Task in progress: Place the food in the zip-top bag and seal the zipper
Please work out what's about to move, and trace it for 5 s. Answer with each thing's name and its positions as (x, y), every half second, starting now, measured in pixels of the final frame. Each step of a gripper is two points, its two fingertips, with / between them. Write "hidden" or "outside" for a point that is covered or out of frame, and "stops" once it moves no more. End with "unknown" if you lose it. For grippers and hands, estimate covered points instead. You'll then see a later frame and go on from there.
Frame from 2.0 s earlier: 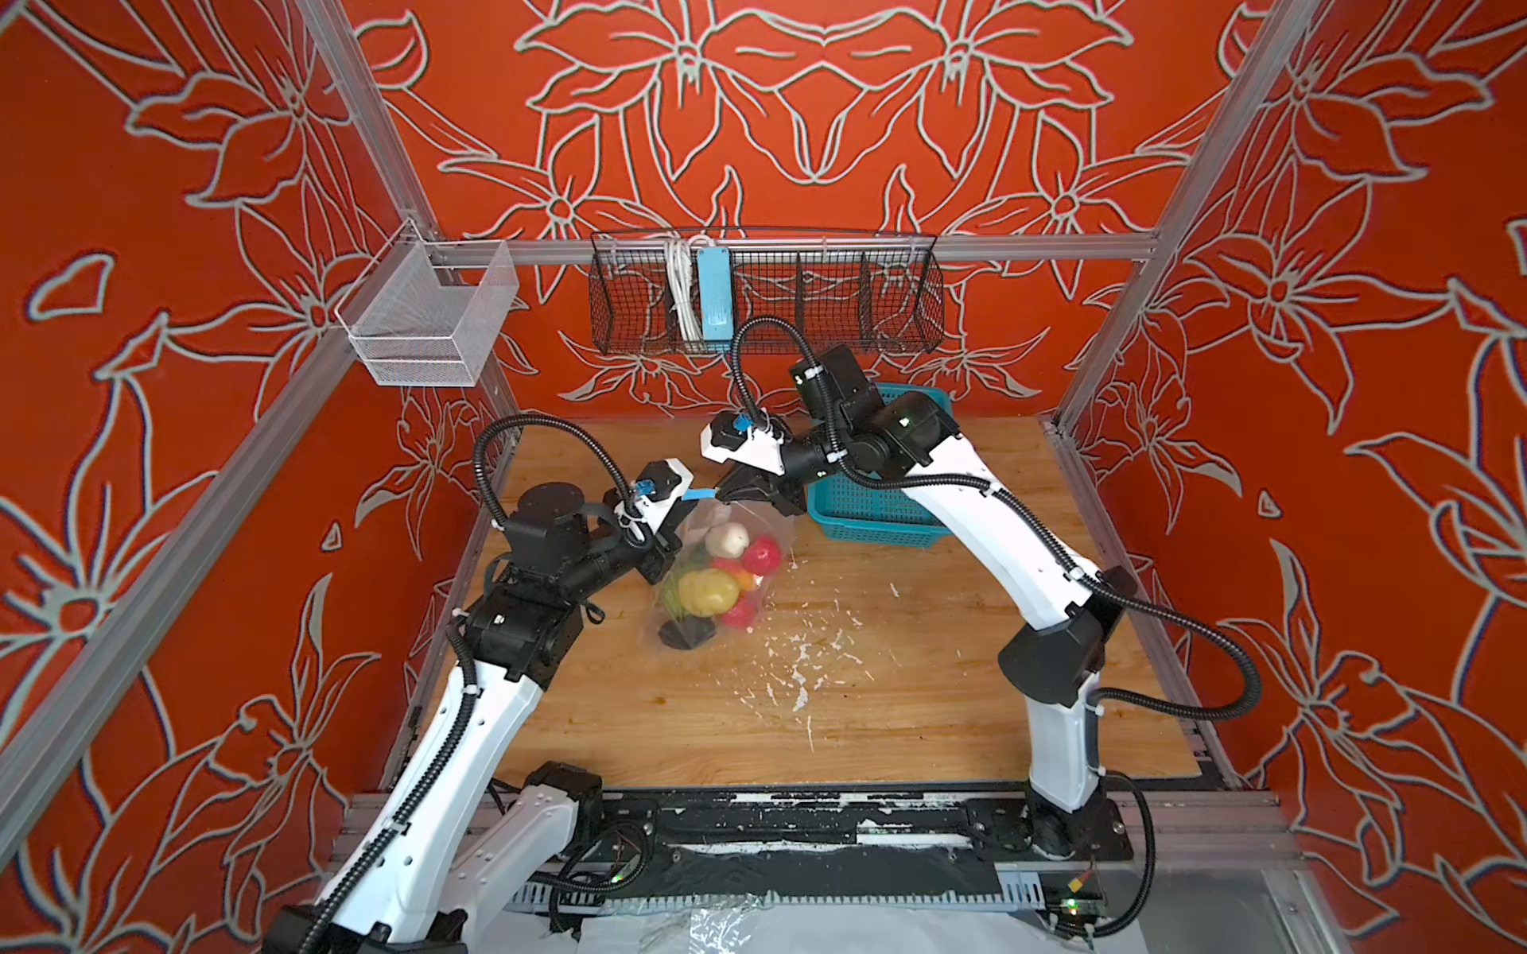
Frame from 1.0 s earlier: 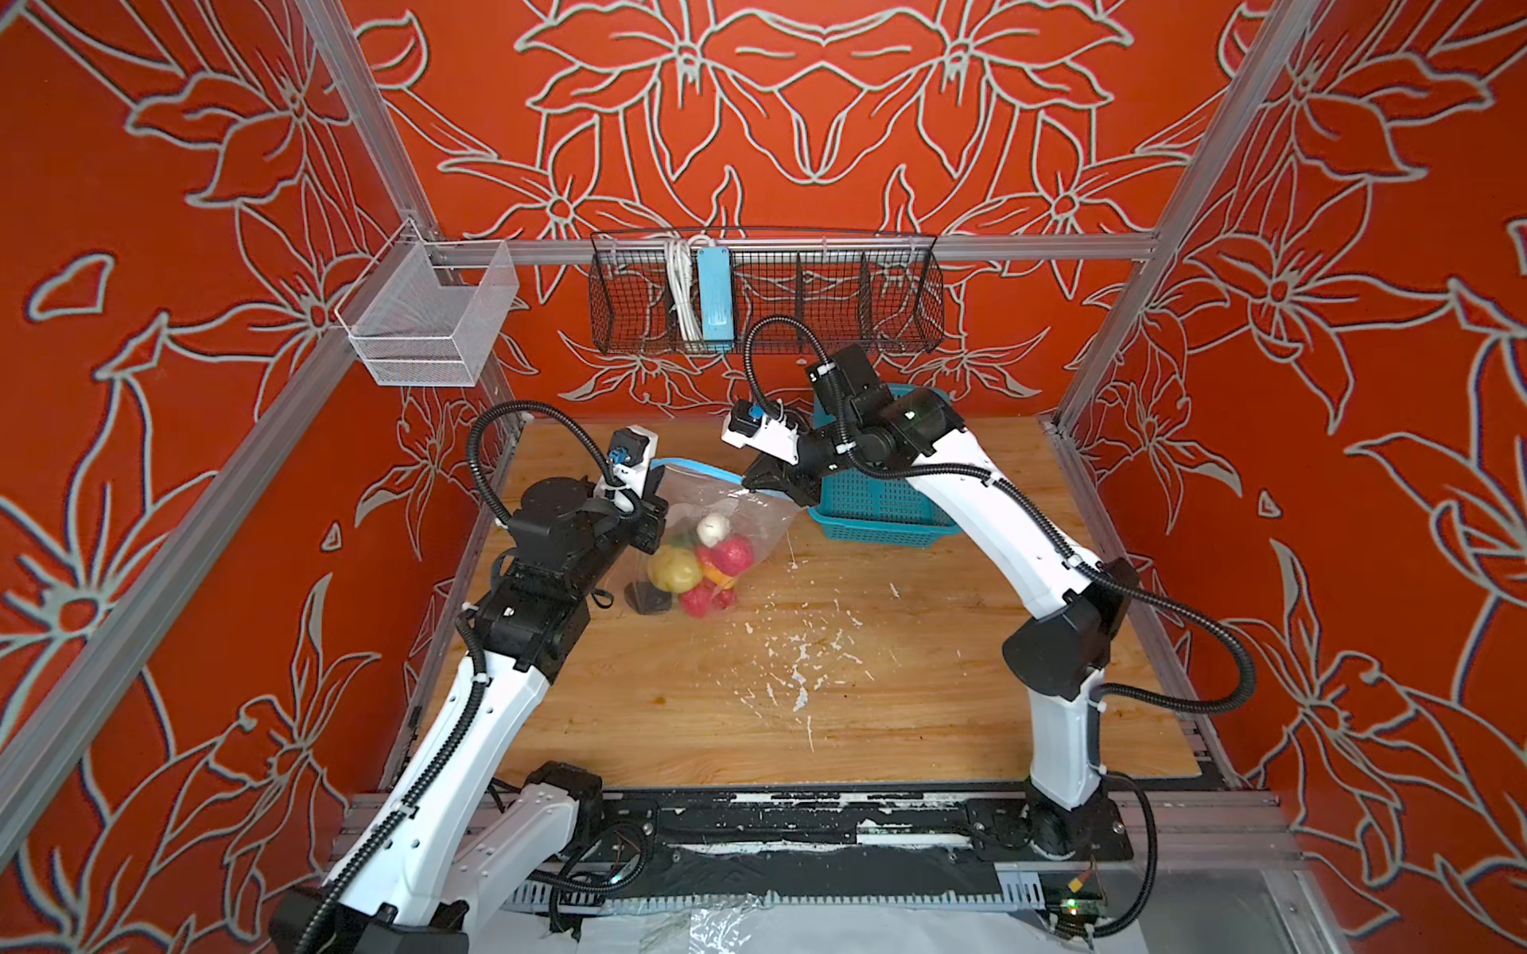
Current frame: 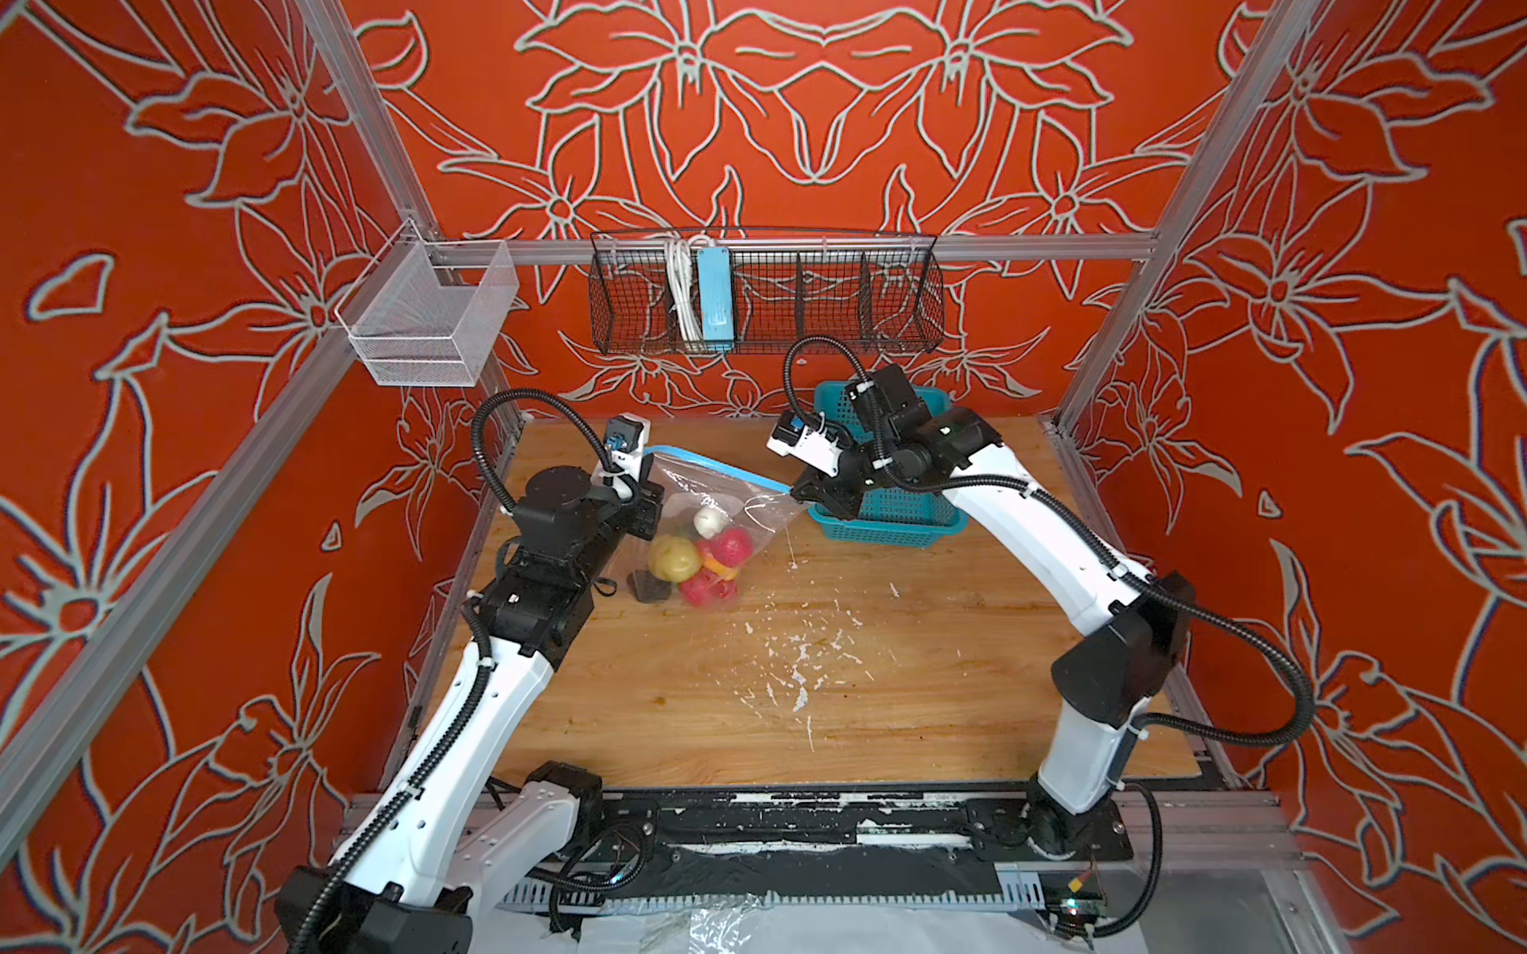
clear zip-top bag of toy food: (709, 527) (711, 525) (711, 523) (707, 522) (698, 560) (700, 587) (708, 574) (705, 550) (696, 537) stops
left gripper: (654, 458)/(649, 453) (654, 454)/(649, 449) (652, 453)/(647, 448) (644, 453)/(639, 448) (626, 493)/(620, 490) (625, 518)/(618, 515) (651, 498)/(646, 492) (671, 472)/(667, 465) (674, 469)/(669, 462) (677, 458)/(663, 465) (675, 455)/(650, 474)
right gripper: (790, 489)/(792, 496) (802, 485)/(804, 492) (804, 484)/(806, 491) (804, 480)/(806, 487) (798, 513)/(800, 520) (792, 527)/(795, 534) (783, 493)/(787, 500) (771, 467)/(775, 474) (761, 460)/(765, 467) (751, 453)/(764, 469) (757, 446)/(777, 471)

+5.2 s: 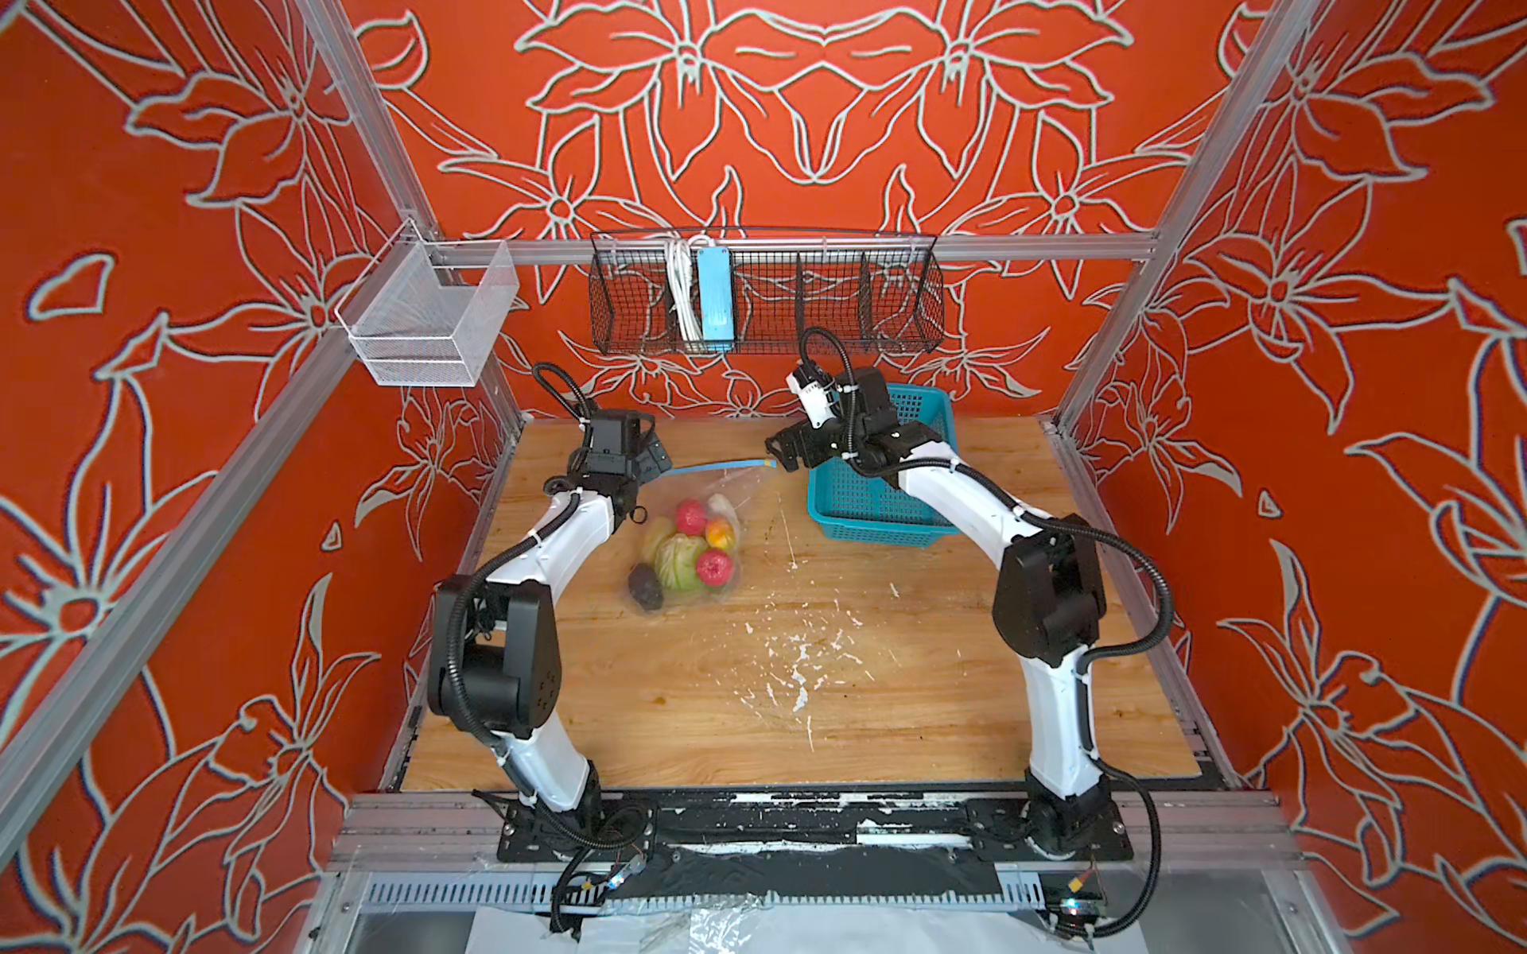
left gripper: (671, 463)/(642, 482) (661, 507)/(634, 521) (655, 556)/(631, 567) (648, 584)/(626, 579) (640, 600)/(621, 574) (652, 587)/(633, 561) stops
right gripper: (766, 444)/(787, 470) (826, 465)/(844, 494) (901, 494)/(907, 526) (946, 526)/(946, 560) (974, 559)/(971, 592) (978, 565)/(975, 599) (968, 565)/(966, 598) stops

